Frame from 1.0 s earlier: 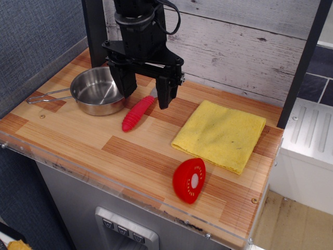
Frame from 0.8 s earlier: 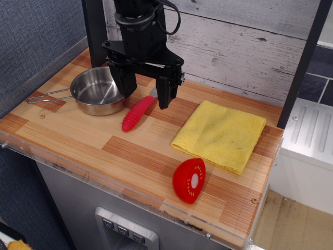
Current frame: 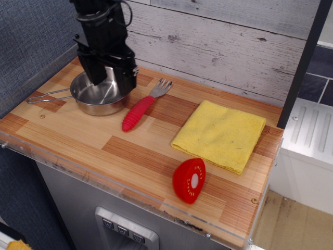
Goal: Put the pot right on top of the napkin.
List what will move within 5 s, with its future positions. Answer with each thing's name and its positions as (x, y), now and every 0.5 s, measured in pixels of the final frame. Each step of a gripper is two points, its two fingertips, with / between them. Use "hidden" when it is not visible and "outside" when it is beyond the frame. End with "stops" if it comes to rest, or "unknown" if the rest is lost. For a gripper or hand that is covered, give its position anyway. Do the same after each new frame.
small steel pot: (97, 92) (97, 92) (97, 92) (85, 92) (71, 91) (95, 70) (164, 110) (185, 113) (199, 115) (206, 120) (210, 115)
red-handled fork: (145, 105) (145, 105) (145, 104) (152, 108) stops
black robot gripper: (98, 84)/(125, 94) (98, 95)/(122, 106) (107, 103)/(128, 113) (108, 106)/(116, 111) (95, 98)/(101, 101) (123, 78)/(129, 82) (197, 120)/(203, 123) (217, 125)/(224, 128) (231, 128)/(237, 131) (236, 133)/(243, 136) (239, 129)/(246, 132)

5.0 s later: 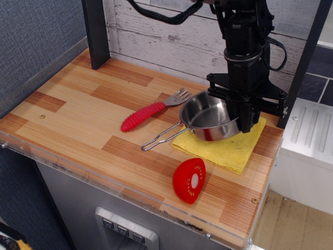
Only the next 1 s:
small steel pot: (210, 115) (215, 124) (221, 127)
black robot gripper: (239, 129)/(246, 132) (216, 109)/(239, 113) (186, 73)/(227, 79)

